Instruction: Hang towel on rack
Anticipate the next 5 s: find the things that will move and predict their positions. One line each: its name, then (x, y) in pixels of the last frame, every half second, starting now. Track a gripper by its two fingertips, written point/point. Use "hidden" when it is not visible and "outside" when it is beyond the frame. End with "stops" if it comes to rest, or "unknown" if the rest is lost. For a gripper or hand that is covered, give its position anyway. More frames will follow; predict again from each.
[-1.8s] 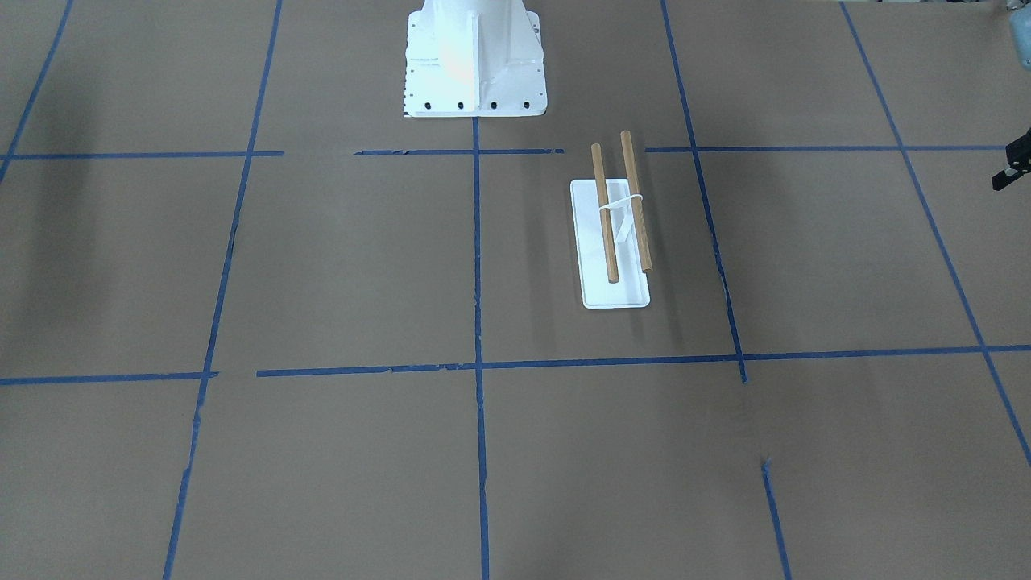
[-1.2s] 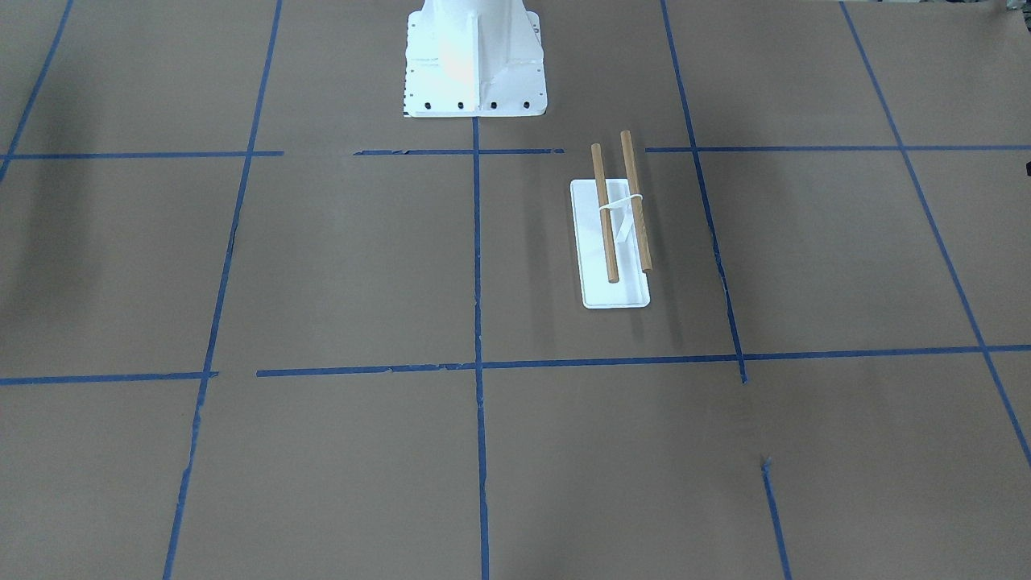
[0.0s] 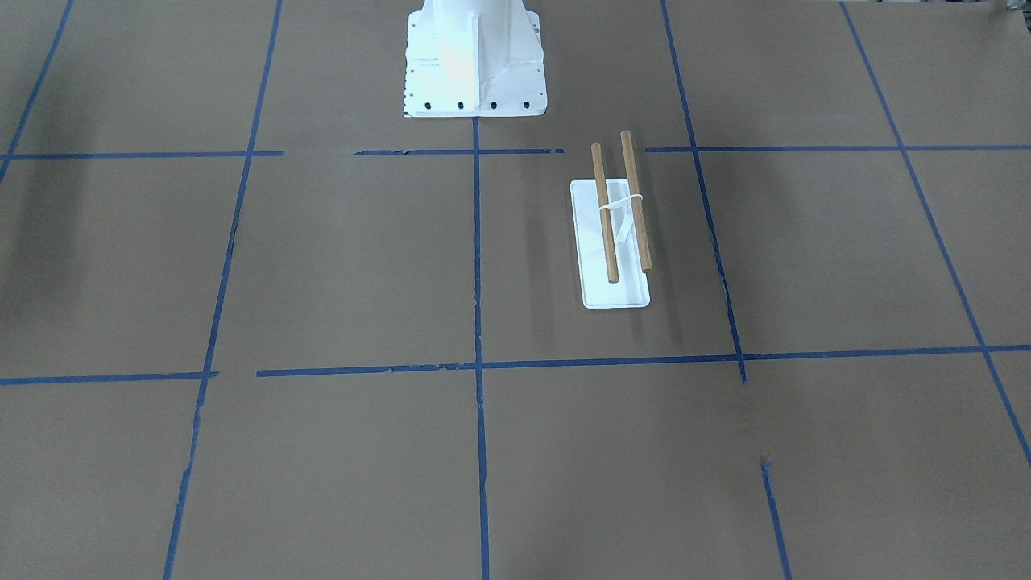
purple towel: hidden hidden hidden hidden hidden hidden (80, 263) (238, 216) (396, 170) (438, 160) (466, 155)
robot's left gripper: outside outside outside outside outside outside outside outside/(992, 201) (914, 231)/(872, 221) (730, 207)/(692, 213) (609, 167)/(570, 183)
robot's right gripper: outside outside outside outside outside outside outside (206, 127)/(205, 127) (365, 98)/(364, 98) (424, 91)/(422, 91) (453, 77)/(452, 78)

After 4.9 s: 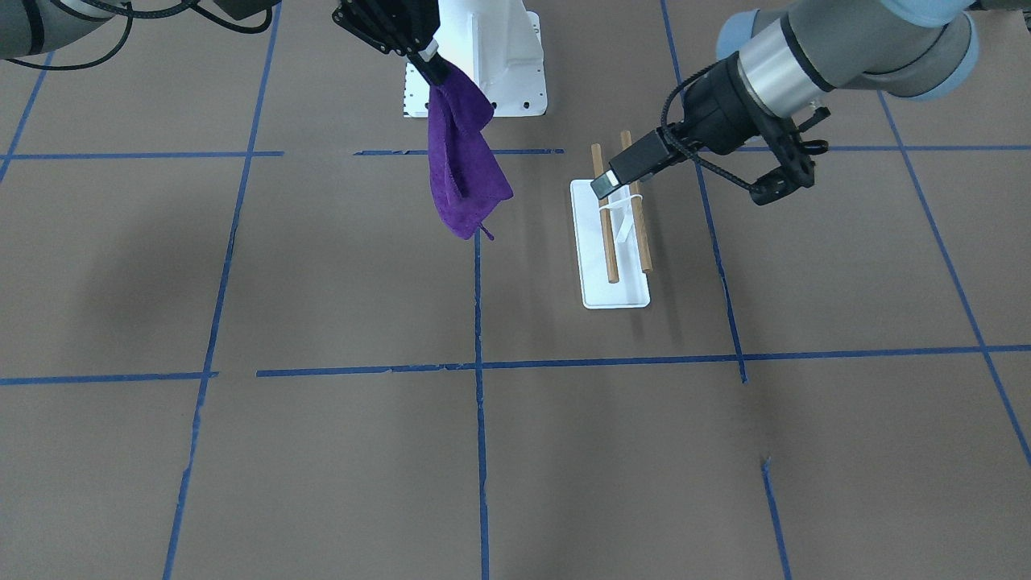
purple towel: (464, 155) (471, 155) (477, 154) (480, 144) (483, 134) (506, 184) (536, 205) (585, 210) (637, 213) (637, 217) (627, 221)
robot's left gripper: (637, 177)/(598, 191) (557, 151)/(519, 171) (532, 146)/(495, 166) (524, 148)/(491, 165) (504, 155)/(502, 156) (507, 158)/(506, 158) (550, 176)/(549, 176) (623, 184)/(622, 185) (703, 200)/(702, 200) (716, 205)/(715, 206) (726, 207)/(707, 210)
robot's right gripper: (447, 78)/(446, 78) (468, 79)/(467, 79) (478, 69)/(477, 69) (482, 54)/(480, 55) (482, 45)/(480, 46) (472, 69)/(451, 76) (419, 109)/(371, 121) (379, 136)/(332, 143) (374, 135)/(327, 142) (368, 134)/(322, 141) (358, 137)/(313, 143)

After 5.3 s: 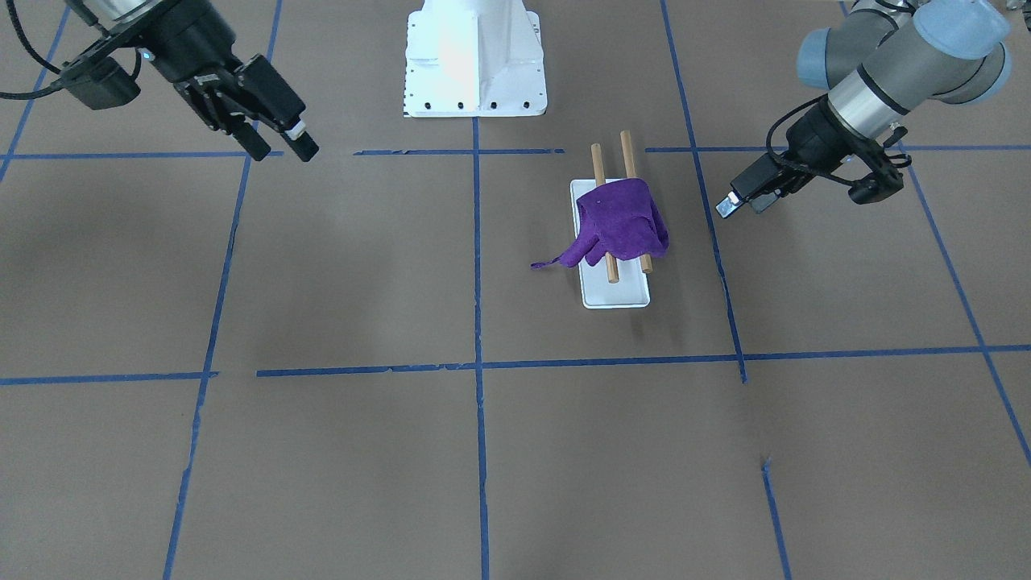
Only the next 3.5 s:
robot's left gripper: (751, 210)/(720, 214) (860, 244)/(816, 235) outside/(981, 253) outside outside outside outside outside
robot's right gripper: (316, 156)/(273, 156) (149, 220)/(93, 215) outside outside outside stops

